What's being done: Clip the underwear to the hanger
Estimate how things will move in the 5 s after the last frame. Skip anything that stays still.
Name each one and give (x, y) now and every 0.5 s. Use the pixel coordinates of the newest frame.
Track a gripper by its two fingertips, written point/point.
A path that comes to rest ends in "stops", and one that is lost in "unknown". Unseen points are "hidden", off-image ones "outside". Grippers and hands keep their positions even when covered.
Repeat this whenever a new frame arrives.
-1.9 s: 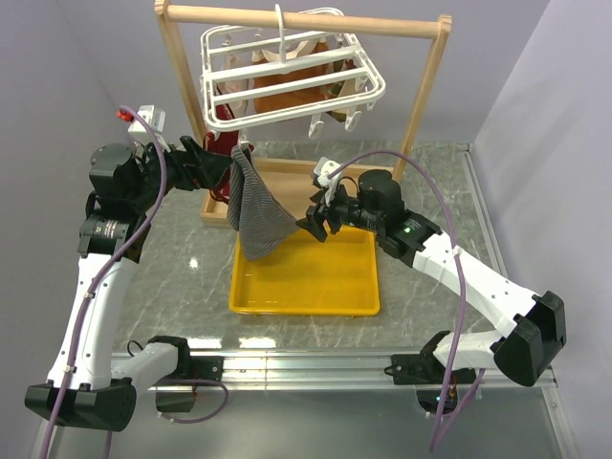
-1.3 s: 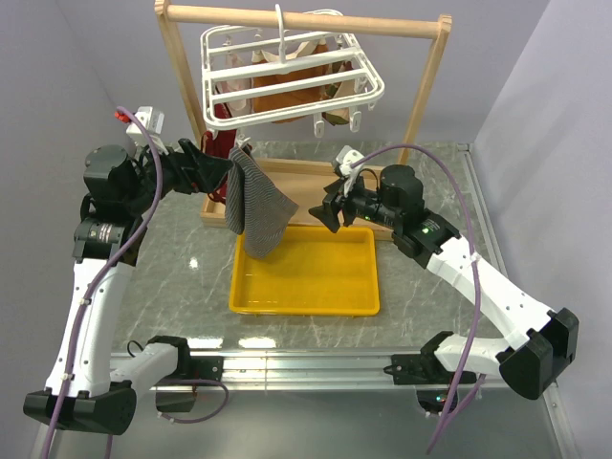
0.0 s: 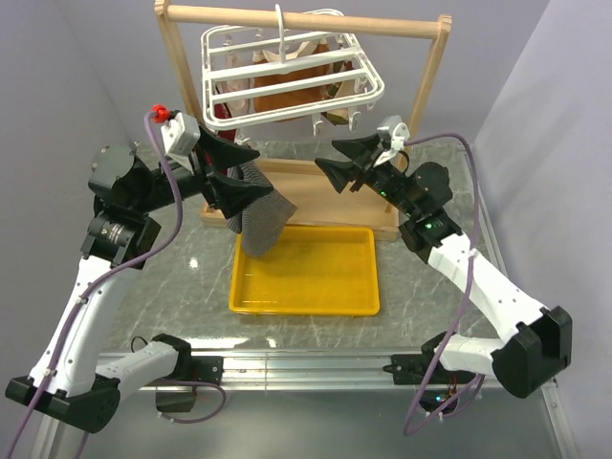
gray striped underwear: (258, 205) (258, 207) (254, 206) (249, 205) (244, 202) stops
robot's left gripper: (258, 152)/(271, 184) (265, 139)/(284, 169) (266, 124)/(289, 145) (283, 122)/(308, 138) (280, 126)/(306, 133) (284, 126)/(309, 130) (297, 123)/(297, 123) stops
robot's right gripper: (316, 158)/(332, 142) (304, 143)/(321, 127) (305, 128)/(311, 123) (297, 132)/(301, 128) (291, 138)/(295, 133) (290, 138)/(295, 133) (290, 139)/(295, 135) (290, 161)/(306, 145) (297, 221)/(304, 206) (295, 213)/(299, 205) (290, 210)/(290, 207)

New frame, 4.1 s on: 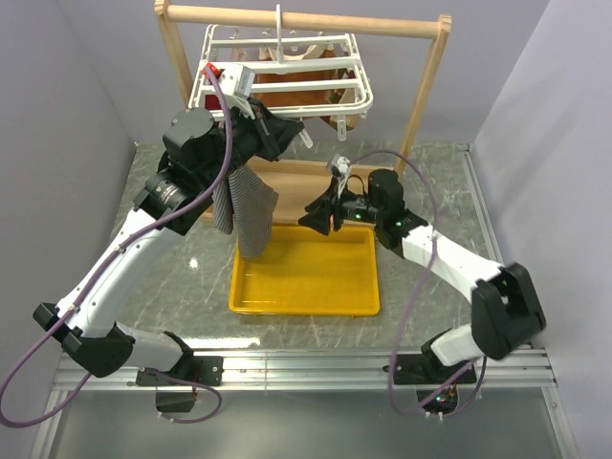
gray striped underwear: (246, 203) (245, 204) (244, 203) (242, 201) (240, 200) (239, 199) (240, 199) (244, 199) (254, 196) (264, 199) (262, 199)
robot's left gripper: (300, 122)/(300, 122) (298, 123)/(298, 123) (296, 122)/(296, 122) (292, 121)/(292, 121) (289, 120)/(289, 120) (287, 121)/(287, 121) (287, 121)/(287, 121) (284, 121)/(284, 121) (281, 129)/(281, 129) (283, 133)/(283, 133) (286, 136)/(286, 136)
robot's right gripper: (299, 220)/(305, 209) (293, 212)/(294, 203) (288, 207)/(289, 205) (277, 202)/(279, 204) (271, 204)/(272, 208) (271, 197)/(272, 200) (266, 190)/(266, 193) (273, 194)/(273, 194) (291, 185)/(291, 185) (305, 174)/(305, 174) (304, 178)/(304, 178)

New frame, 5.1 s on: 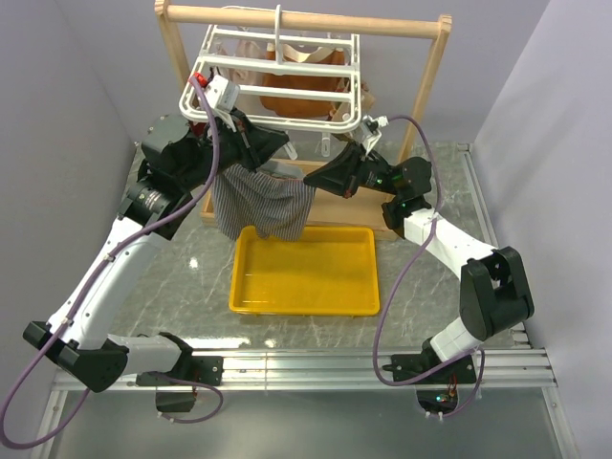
gray striped underwear: (261, 199) (268, 204) (269, 206) (263, 203) (274, 203) (275, 206) (274, 207) (275, 208) (278, 208) (265, 209) (260, 214)
robot's left gripper: (287, 136)/(287, 136) (291, 141)/(291, 141) (294, 145)/(294, 145) (293, 146)/(294, 146) (295, 147)/(295, 147) (298, 151)/(298, 151) (301, 155)/(301, 155) stops
robot's right gripper: (304, 178)/(304, 178) (305, 176)/(305, 176) (305, 172)/(305, 172) (307, 169)/(307, 169) (315, 167)/(315, 167) (314, 172)/(314, 172) (314, 172)/(314, 172) (312, 168)/(312, 168) (313, 168)/(313, 168) (312, 182)/(312, 182) (307, 200)/(307, 200)

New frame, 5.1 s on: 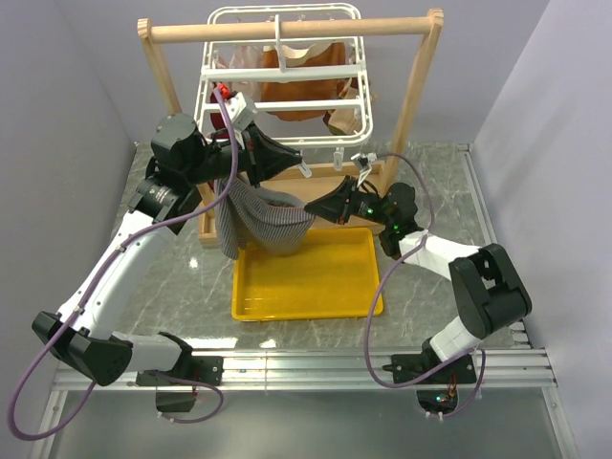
gray striped underwear: (260, 215) (256, 218) (254, 220) (252, 221) (250, 221) (248, 221) (251, 218) (265, 208) (278, 202) (272, 203) (282, 200)
white clip hanger: (284, 77) (286, 76) (287, 75) (288, 74) (288, 74) (289, 73) (289, 72) (292, 70) (301, 68) stops
robot's right gripper: (305, 206)/(305, 205) (299, 215)/(301, 211) (290, 226)/(291, 223) (285, 229)/(288, 228) (279, 232)/(284, 234) (274, 215)/(278, 218) (278, 225)/(278, 225) (292, 206)/(292, 206) (305, 202)/(305, 202) (309, 207)/(309, 207) (312, 201)/(312, 201)

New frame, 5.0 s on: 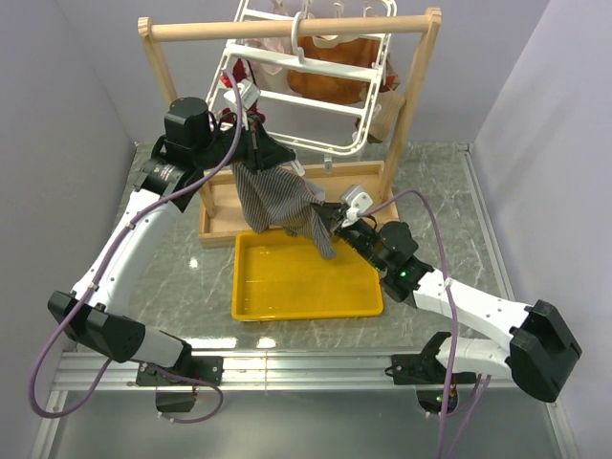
gray striped underwear: (282, 200) (278, 200) (275, 201) (272, 202) (271, 204) (271, 204) (270, 203) (269, 204) (278, 202) (290, 201) (275, 201)
robot's right gripper: (313, 200)/(313, 200) (309, 193)/(309, 193) (294, 194)/(294, 194) (294, 190)/(294, 190) (296, 187)/(296, 187) (295, 188)/(295, 188) (295, 186)/(295, 186) (294, 186)/(294, 186) (301, 183)/(301, 183) (308, 177)/(308, 177) (306, 186)/(306, 186)

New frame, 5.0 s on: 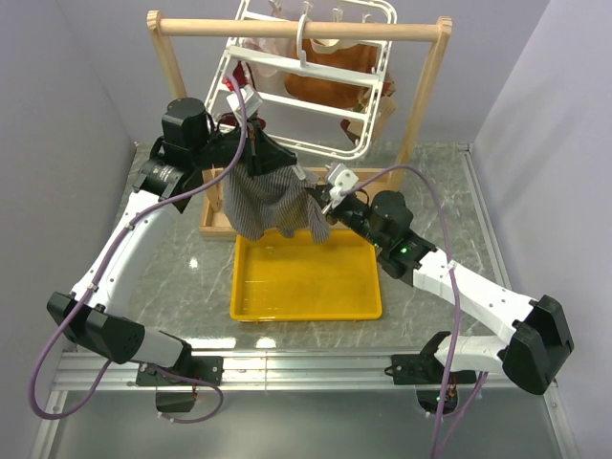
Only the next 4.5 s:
robot's right gripper: (306, 186)/(306, 186) (308, 177)/(308, 177) (307, 183)/(307, 183) (303, 183)/(303, 183) (302, 172)/(302, 172) (305, 170)/(305, 170) (302, 168)/(302, 168) stops

